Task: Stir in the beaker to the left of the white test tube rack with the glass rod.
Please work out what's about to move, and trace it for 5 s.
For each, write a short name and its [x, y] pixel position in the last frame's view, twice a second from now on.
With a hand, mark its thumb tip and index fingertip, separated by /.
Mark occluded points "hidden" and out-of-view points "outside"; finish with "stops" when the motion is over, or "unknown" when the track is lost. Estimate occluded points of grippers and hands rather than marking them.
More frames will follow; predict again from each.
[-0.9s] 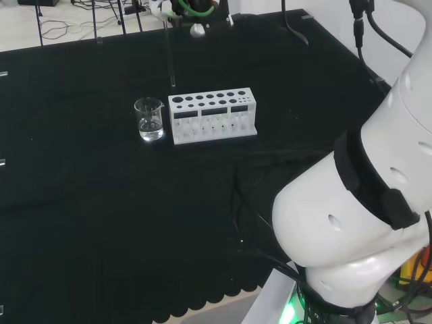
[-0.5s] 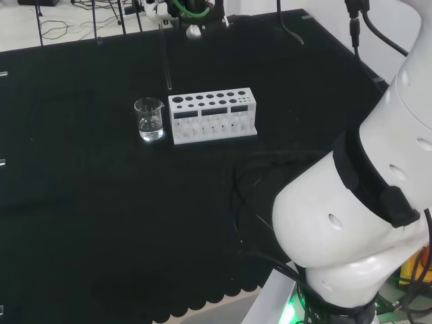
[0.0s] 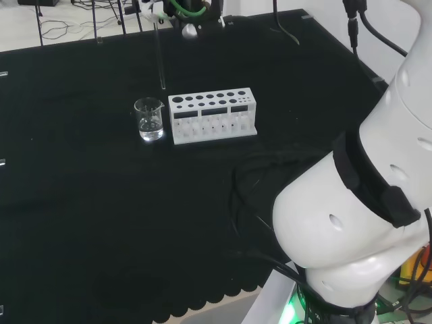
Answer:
glass rod: [158, 43] [151, 46] [142, 54] [139, 59] [144, 73] [144, 88] [141, 85] [146, 84] [148, 87] [141, 89] [145, 89]
robot hand: [156, 14]/[151, 17] [149, 15]/[143, 18] [141, 24]/[136, 27] [139, 30]/[133, 33] [144, 44]/[138, 47] [144, 58]/[138, 61] [140, 55]/[134, 58] [146, 54]/[141, 57] [148, 58]/[142, 60] [141, 60]/[135, 62] [144, 59]/[138, 62]

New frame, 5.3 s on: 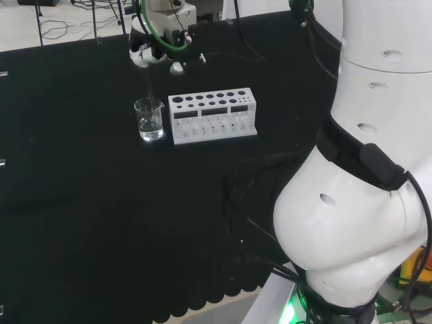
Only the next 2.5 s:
glass rod: [149, 88] [137, 92] [143, 90] [142, 90] [140, 88] [146, 87]
robot hand: [147, 59]/[141, 61] [136, 63]/[131, 66] [142, 60]/[136, 63] [142, 61]/[136, 63] [139, 58]/[133, 61] [145, 58]/[139, 61]

